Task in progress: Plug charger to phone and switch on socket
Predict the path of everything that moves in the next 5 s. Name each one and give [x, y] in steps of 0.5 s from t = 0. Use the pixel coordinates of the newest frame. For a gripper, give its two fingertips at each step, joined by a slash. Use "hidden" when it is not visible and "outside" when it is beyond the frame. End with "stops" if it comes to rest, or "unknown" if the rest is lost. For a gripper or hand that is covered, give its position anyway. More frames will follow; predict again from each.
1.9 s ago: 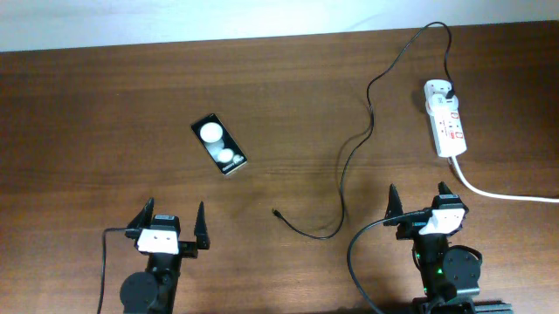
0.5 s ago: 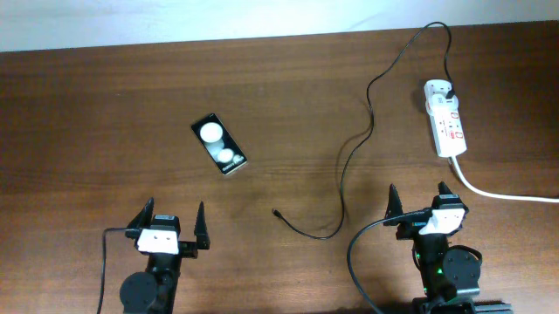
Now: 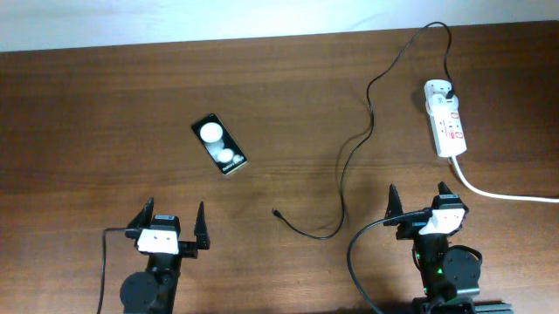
robot's left gripper: [153, 200]/[201, 203] [153, 200]/[201, 203] [153, 200]/[201, 203] [151, 199]/[199, 202] [151, 200]/[199, 202] [146, 194]/[195, 196] [152, 197]/[200, 200] [155, 199]/[202, 203] [155, 199]/[202, 203] [154, 199]/[202, 203] [141, 177]/[199, 192]

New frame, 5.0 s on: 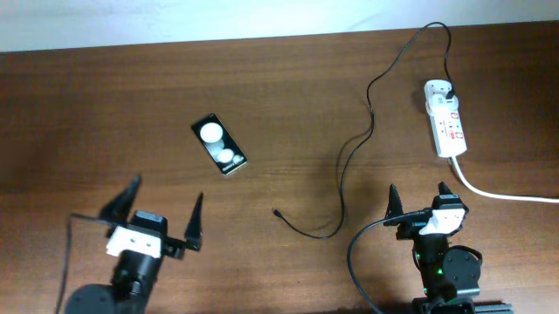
black smartphone: [219, 144] [219, 144] [219, 144] [220, 146] [224, 154] [236, 165] [243, 171] [245, 171] stops
robot's left gripper: [141, 177]/[199, 192] [186, 135]/[227, 140] [217, 149]/[217, 149] [200, 145]/[237, 135] [208, 154]/[237, 146] [230, 180]/[266, 175] [220, 163]/[257, 157] [236, 162]/[268, 158] [233, 164]/[270, 160] stops

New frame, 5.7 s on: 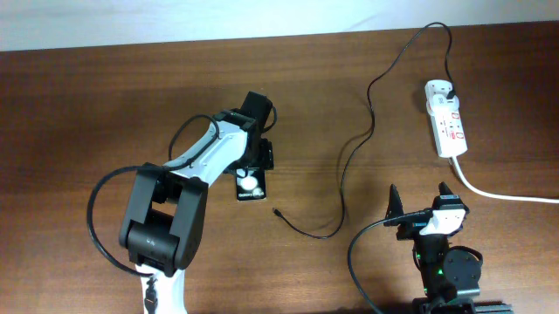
black smartphone: [250, 172] [247, 172] [243, 173] [242, 172] [243, 171] [248, 174] [250, 173] [251, 165] [253, 154] [254, 142] [252, 139]
robot's left gripper: [238, 166]/[266, 164] [236, 169]/[264, 167] [231, 167]/[259, 163] [230, 171]/[258, 167] [231, 168]/[259, 164] [235, 172]/[263, 168] [238, 170]/[266, 166] [238, 168]/[269, 164] [254, 120]/[269, 119] [264, 115]/[265, 115] [258, 120]/[259, 120]
robot's right gripper: [394, 186]/[440, 184] [394, 186]/[440, 184] [394, 186]/[440, 184] [388, 188]/[433, 183] [380, 169]/[423, 165] [279, 188]/[296, 184] [252, 180]/[261, 179] [253, 182]/[253, 182] [256, 150]/[256, 150] [257, 143]/[257, 143] [266, 150]/[263, 140]

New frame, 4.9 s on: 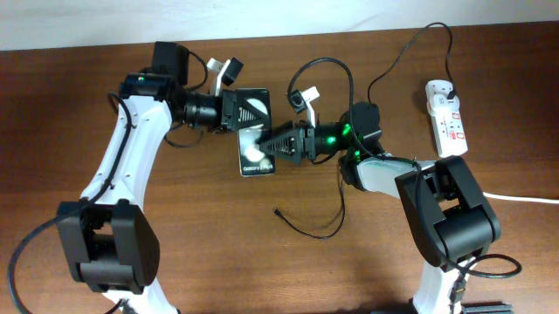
black smartphone: [255, 133] [240, 164] [239, 183] [240, 187] [238, 164] [246, 158] [265, 169] [275, 176] [283, 180] [281, 179] [246, 159]
robot's left gripper: [265, 118]/[266, 117] [240, 152]/[242, 152] [238, 173]/[245, 172] [240, 176]/[241, 176] [235, 140]/[236, 140] [250, 156]/[250, 155] [268, 158]/[268, 157] [295, 177]/[295, 176] [300, 181]/[300, 180] [299, 170]/[299, 169] [240, 149]/[240, 149]
robot's right gripper: [262, 147]/[260, 140] [270, 172]/[287, 175] [274, 167]/[298, 166] [281, 167]/[305, 168] [304, 188]/[335, 188] [305, 188]/[337, 188] [306, 188]/[338, 188] [306, 188]/[338, 188] [305, 187]/[337, 186] [306, 186]/[337, 186] [306, 181]/[338, 180]

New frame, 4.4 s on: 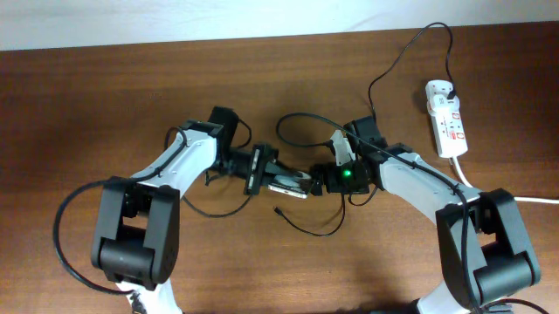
black smartphone: [289, 184] [251, 160] [228, 157] [227, 156] [227, 152] [226, 147] [225, 143] [221, 142] stops
black charger cable: [369, 134] [372, 133] [372, 133] [372, 133] [367, 132] [361, 131] [357, 130] [361, 132] stops
robot's left gripper: [301, 177]/[301, 176] [257, 148]/[257, 148] [229, 147]/[229, 146] [229, 147]/[229, 146] [229, 147]/[229, 146] [231, 145]/[232, 145] [231, 132]/[231, 131] [220, 132]/[220, 131] stops
robot's right gripper: [305, 187]/[337, 186] [306, 183]/[338, 182] [301, 198]/[322, 189] [279, 236]/[293, 214] [285, 226]/[290, 218] [277, 224]/[277, 224] [238, 208]/[238, 207] [289, 214]/[291, 213] [283, 216]/[306, 202] [287, 223]/[301, 208] [292, 220]/[300, 210]

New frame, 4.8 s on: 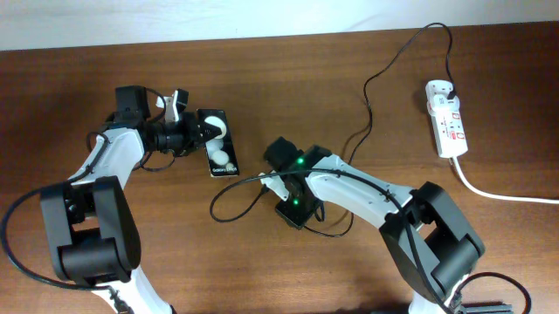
black smartphone: [218, 143] [220, 140] [221, 136] [222, 133] [223, 133] [224, 133] [224, 132] [223, 131] [221, 128] stops
black charger cable: [368, 133] [361, 131] [355, 129] [348, 127] [348, 126] stops
robot's left gripper: [219, 132]/[220, 132] [219, 132]/[220, 132] [220, 134]/[220, 133] [224, 121]/[224, 121] [222, 122]/[223, 121] [225, 122]/[226, 122] [224, 123]/[224, 122] [223, 122]/[223, 121] [223, 120]/[223, 119] [221, 115]/[221, 115] [221, 114]/[221, 114]
robot's right gripper: [290, 223]/[300, 212] [295, 226]/[302, 217] [288, 225]/[288, 225] [231, 191]/[231, 191] [232, 183]/[232, 183] [239, 178]/[240, 178] [240, 178]/[240, 178] [239, 173]/[240, 173] [239, 171]/[239, 171] [234, 163]/[235, 163] [234, 163]/[234, 163]

